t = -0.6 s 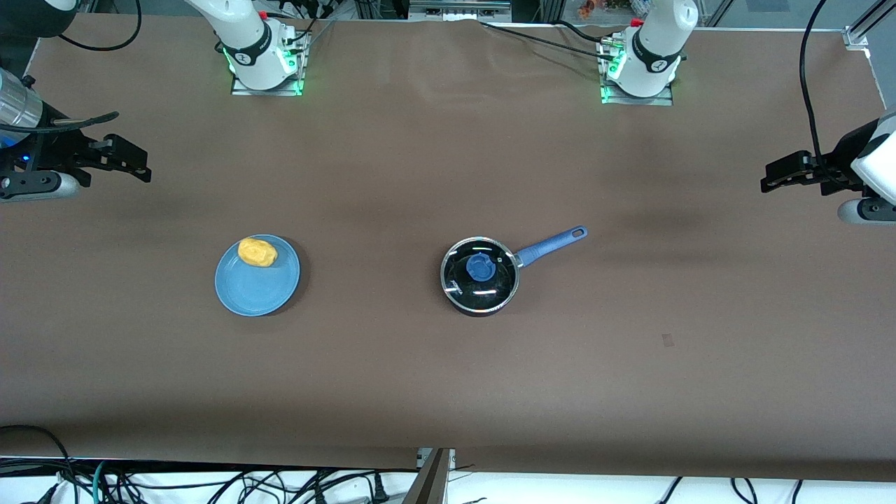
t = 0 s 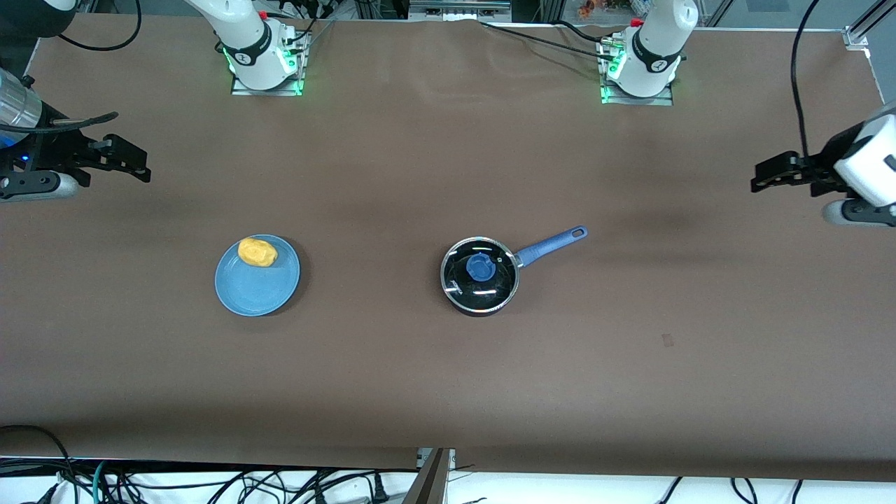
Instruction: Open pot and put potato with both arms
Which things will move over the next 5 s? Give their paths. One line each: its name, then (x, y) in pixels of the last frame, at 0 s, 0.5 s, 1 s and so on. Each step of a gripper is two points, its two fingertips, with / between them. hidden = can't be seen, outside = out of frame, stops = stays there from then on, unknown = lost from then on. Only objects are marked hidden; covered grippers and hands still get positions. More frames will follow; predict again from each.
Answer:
glass lid with blue knob: (479, 273) (479, 273) (479, 273) (479, 273) (479, 273) (479, 273) (480, 275) (485, 279) (534, 296) (621, 310) (694, 306)
robot's left gripper: (753, 186)/(809, 189) (635, 236)/(684, 232) (531, 267)/(571, 253) (472, 263)/(510, 248) (455, 262)/(493, 248) (457, 268)/(493, 254) (466, 271)/(491, 261) (467, 271)/(491, 262) (509, 286)/(537, 280) (620, 304)/(649, 307) (692, 295)/(719, 304)
robot's right gripper: (91, 182)/(145, 178) (88, 182)/(143, 178) (87, 182)/(142, 178) (86, 182)/(141, 179) (86, 183)/(141, 179) (122, 205)/(172, 202) (140, 218)/(185, 221) (211, 241)/(240, 263) (237, 238)/(259, 263) (240, 232)/(261, 257) (246, 238)/(267, 262)

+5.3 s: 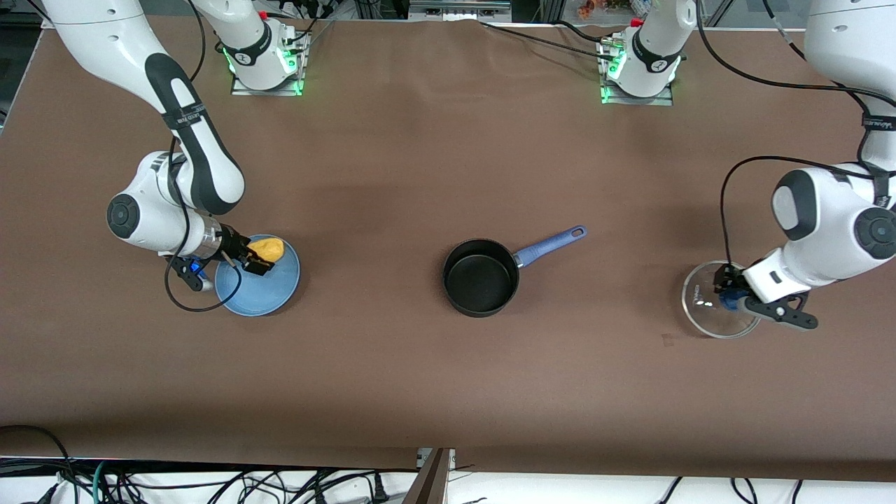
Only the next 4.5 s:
yellow potato: (266, 251) (270, 255) (270, 255) (274, 260) (354, 252) (466, 248) (479, 273) (483, 293) stops
robot's left gripper: (719, 290)/(746, 298) (719, 279)/(743, 286) (718, 279)/(754, 288) (732, 250)/(777, 254) (753, 195)/(806, 195) stops
robot's right gripper: (248, 243)/(269, 266) (254, 248)/(277, 269) (261, 253)/(277, 268) (261, 258)/(277, 273) (345, 249)/(359, 269) (456, 241)/(468, 263) (476, 240)/(490, 269) (427, 251)/(449, 286) (268, 224)/(308, 246) (130, 158)/(178, 164)

